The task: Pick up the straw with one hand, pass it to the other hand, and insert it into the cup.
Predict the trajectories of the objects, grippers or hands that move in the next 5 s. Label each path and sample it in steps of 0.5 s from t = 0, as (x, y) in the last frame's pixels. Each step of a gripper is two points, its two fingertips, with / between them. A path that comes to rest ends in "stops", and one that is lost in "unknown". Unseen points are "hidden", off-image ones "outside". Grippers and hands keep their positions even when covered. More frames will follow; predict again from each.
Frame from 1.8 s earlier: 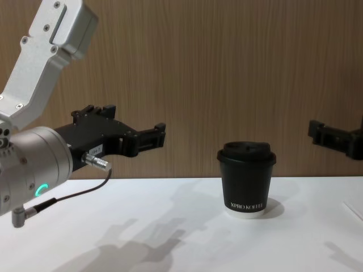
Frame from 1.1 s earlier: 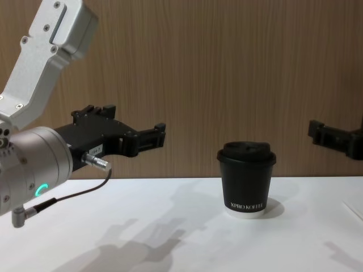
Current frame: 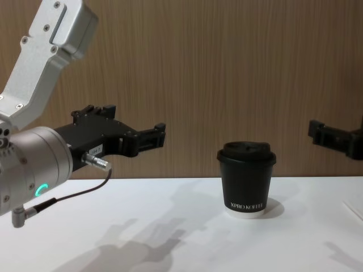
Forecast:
right gripper: (312, 128)/(362, 124) (312, 128)/(362, 124) (312, 128)/(362, 124) (312, 128)/(362, 124) (312, 128)/(362, 124) (312, 128)/(362, 124) (312, 128)/(362, 124) (312, 128)/(362, 124) (312, 132)/(362, 127) (316, 149)/(362, 144) (331, 172)/(362, 169)

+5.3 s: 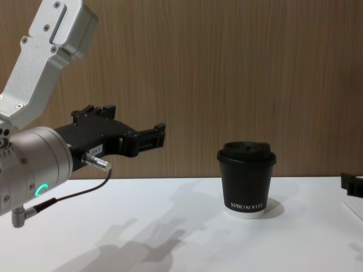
right gripper: (344, 181)/(362, 178) (349, 196)/(362, 194) (354, 212)/(362, 209) (360, 227)/(362, 225) (361, 232)/(362, 230) (361, 236)/(362, 234) (362, 237)/(362, 235) (362, 240)/(362, 237) (362, 240)/(362, 238) (362, 242)/(362, 240) (362, 245)/(362, 242)

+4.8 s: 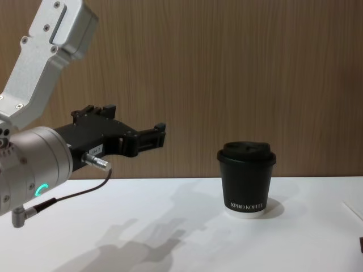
white straw: (355, 210) (355, 210) (354, 211) (354, 213) (352, 198) (348, 170) (337, 141) (323, 118) (306, 105) (293, 102) (289, 101)
left gripper: (112, 110)/(161, 129) (112, 110)/(161, 129) (112, 110)/(161, 129) (112, 110)/(161, 129) (112, 110)/(161, 129) (112, 110)/(161, 129) (112, 110)/(161, 129) (112, 110)/(161, 129) (112, 110)/(161, 129) (112, 110)/(161, 129) (127, 108)/(177, 125)
right gripper: (362, 245)/(362, 242) outside outside outside outside outside outside (345, 126)/(350, 124) (329, 116)/(333, 114) (318, 114)/(322, 111) (315, 113)/(319, 110)

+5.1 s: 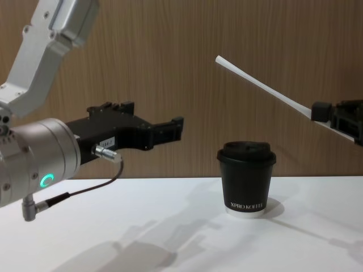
white straw: (289, 101) (288, 101) (288, 101) (288, 101) (288, 101) (288, 101) (288, 101) (288, 101) (288, 100) (284, 100) (277, 100)
left gripper: (130, 108)/(180, 124) (151, 97)/(201, 101) (180, 79)/(222, 75) (199, 77)/(240, 72) (215, 74)/(257, 67) (230, 71)/(274, 61) (242, 70)/(283, 59) (252, 71)/(277, 64) (259, 73)/(270, 70) (262, 73)/(266, 72) (262, 71)/(266, 70)
right gripper: (314, 113)/(319, 110) (313, 113)/(318, 110) (313, 112)/(318, 109) (313, 112)/(318, 109) (313, 112)/(318, 109) (313, 112)/(318, 109) (313, 112)/(318, 109) (313, 112)/(318, 109) (313, 112)/(318, 109) (310, 114)/(318, 108) (304, 117)/(318, 105)

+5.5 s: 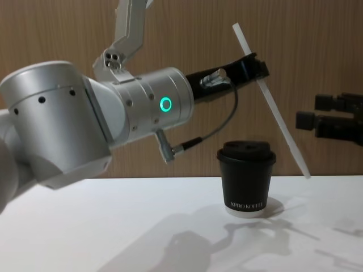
white straw: (270, 101) (261, 81) (256, 54) (250, 37) (240, 39) (232, 46) (227, 49) (228, 55) (229, 60) (230, 66) (228, 89)
left gripper: (261, 70)/(266, 69) (258, 53)/(263, 52) (256, 25)/(261, 23) (251, 10)/(257, 7) (242, 13)/(247, 12) (234, 21)/(240, 20) (229, 28)/(235, 27) (230, 34)/(236, 33) (231, 40)/(236, 40) (231, 46)/(237, 46) (227, 49)/(238, 48)

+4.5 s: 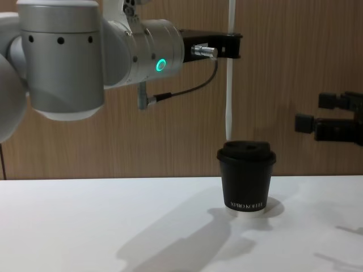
white straw: (230, 66) (228, 89) (226, 113) (223, 136) (227, 140) stops
left gripper: (231, 46)/(237, 46) (227, 49)/(238, 48) (222, 51)/(240, 50) (217, 54)/(241, 53) (204, 55)/(252, 54) (199, 58)/(257, 58) (198, 68)/(253, 70) (196, 76)/(247, 80) (202, 76)/(254, 82) (208, 76)/(262, 82) (209, 76)/(264, 83)
right gripper: (298, 123)/(321, 101) (298, 123)/(321, 101) (298, 123)/(321, 101) (298, 123)/(321, 101) (298, 123)/(321, 101) (298, 119)/(322, 97) (304, 95)/(331, 80) (311, 68)/(340, 61) (309, 51)/(340, 50) (304, 43)/(337, 43) (302, 40)/(336, 41)

